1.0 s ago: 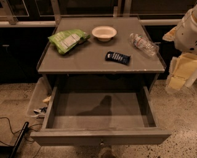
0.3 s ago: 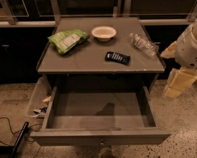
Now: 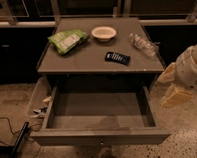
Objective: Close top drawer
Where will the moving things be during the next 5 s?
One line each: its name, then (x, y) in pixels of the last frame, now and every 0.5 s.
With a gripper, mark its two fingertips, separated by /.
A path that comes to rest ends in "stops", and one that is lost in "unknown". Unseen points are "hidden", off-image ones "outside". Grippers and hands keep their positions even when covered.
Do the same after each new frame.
gray top drawer: (101, 112) (101, 112) (101, 112) (101, 112) (101, 112) (101, 112) (101, 112) (101, 112) (101, 111) (100, 103) (100, 98)
robot gripper with yellow fingers: (158, 80)/(162, 105) (159, 106)/(160, 114) (158, 109)/(159, 114) (154, 127)/(155, 131) (147, 138)/(148, 142) (143, 141)/(143, 145) (141, 140)/(141, 143) (141, 140)/(141, 146) (140, 137)/(140, 155) (136, 123)/(137, 148) (126, 113)/(125, 119)

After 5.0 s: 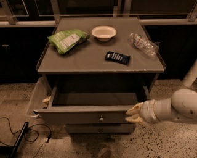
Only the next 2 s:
gray top drawer: (100, 98) (99, 94) (99, 92) (99, 91) (100, 90)
robot gripper with yellow fingers: (126, 113)/(125, 119) (125, 107)/(125, 110) (125, 104)/(125, 107) stops

